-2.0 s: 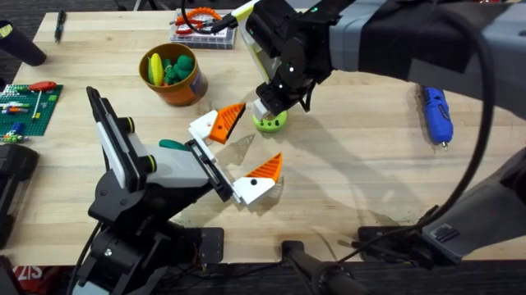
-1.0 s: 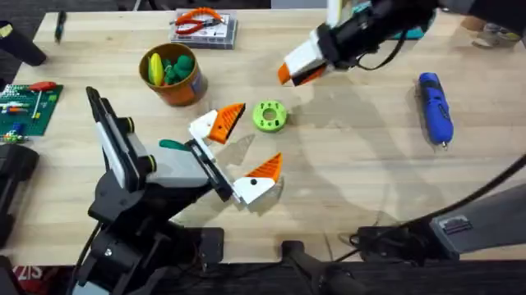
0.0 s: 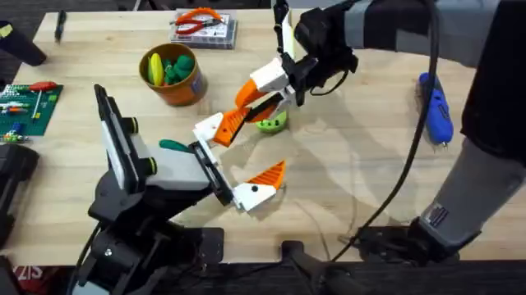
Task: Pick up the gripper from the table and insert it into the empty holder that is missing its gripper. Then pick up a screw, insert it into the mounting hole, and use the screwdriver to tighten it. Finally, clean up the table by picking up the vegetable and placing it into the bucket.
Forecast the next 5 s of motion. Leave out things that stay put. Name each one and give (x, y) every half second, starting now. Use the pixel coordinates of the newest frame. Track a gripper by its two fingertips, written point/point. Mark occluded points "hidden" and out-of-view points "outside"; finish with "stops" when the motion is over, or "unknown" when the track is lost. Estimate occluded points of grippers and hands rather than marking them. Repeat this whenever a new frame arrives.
orange gripper finger piece: (231, 126) (232, 127) (229, 125) (223, 123) (214, 119) (206, 116) (201, 112) (194, 108) (189, 114) (193, 117) (196, 118)
left gripper: (250, 108)/(285, 160) (251, 109)/(285, 161) (247, 106)/(284, 159) (238, 103)/(280, 152) (227, 99)/(275, 143) (217, 95)/(269, 134) (209, 91)/(264, 127) (201, 88)/(258, 121) (196, 91)/(253, 117) (204, 97)/(253, 118) (208, 99)/(256, 120)
right gripper: (238, 107)/(247, 121) (236, 111)/(247, 125) (235, 113)/(244, 122) (228, 112)/(235, 119) (215, 108)/(224, 116) (206, 104)/(216, 114) (202, 99)/(213, 110) (195, 95)/(206, 105) (189, 103)/(200, 113) (198, 109)/(208, 118) (200, 110)/(210, 119)

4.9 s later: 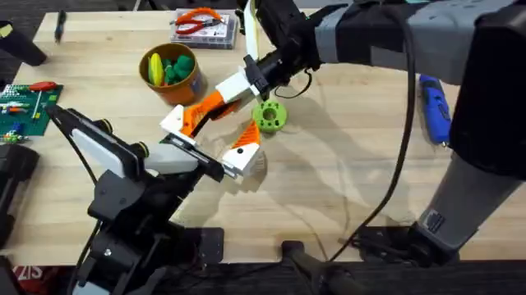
orange gripper finger piece: (195, 118) (200, 119) (202, 117) (218, 122) (228, 126) (231, 129) (233, 129) (233, 129) (231, 128) (224, 124) (215, 119)
left gripper: (207, 99)/(254, 119) (212, 98)/(263, 127) (215, 97)/(266, 130) (234, 103)/(276, 146) (247, 107)/(283, 156) (251, 111)/(285, 161) (252, 112)/(286, 164) (252, 112)/(286, 164) (251, 110)/(285, 162) (242, 103)/(280, 154) (231, 97)/(275, 144)
right gripper: (199, 111)/(210, 120) (202, 107)/(214, 116) (202, 107)/(214, 116) (205, 103)/(214, 112) (213, 94)/(220, 111) (229, 112)/(239, 129) (230, 117)/(238, 129) (230, 119)/(237, 129) (227, 119)/(234, 127) (219, 114)/(226, 121) (211, 110)/(220, 117)

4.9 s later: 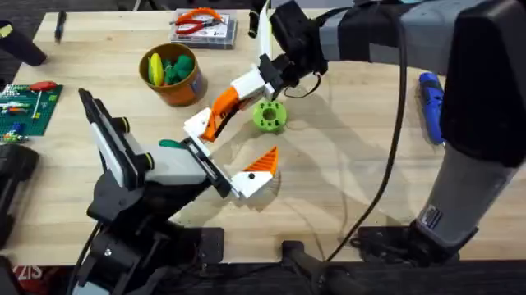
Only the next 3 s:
orange gripper finger piece: (217, 120) (210, 116) (200, 111) (192, 113) (195, 114) (198, 114) (206, 117)
left gripper: (233, 98)/(276, 146) (224, 93)/(271, 137) (213, 88)/(261, 125) (204, 92)/(253, 118) (207, 93)/(256, 120) (212, 96)/(260, 123) (225, 102)/(266, 129)
right gripper: (212, 111)/(221, 118) (205, 106)/(215, 114) (197, 99)/(207, 108) (184, 105)/(196, 114) (185, 104)/(196, 113) (186, 102)/(198, 112) (191, 92)/(203, 109)

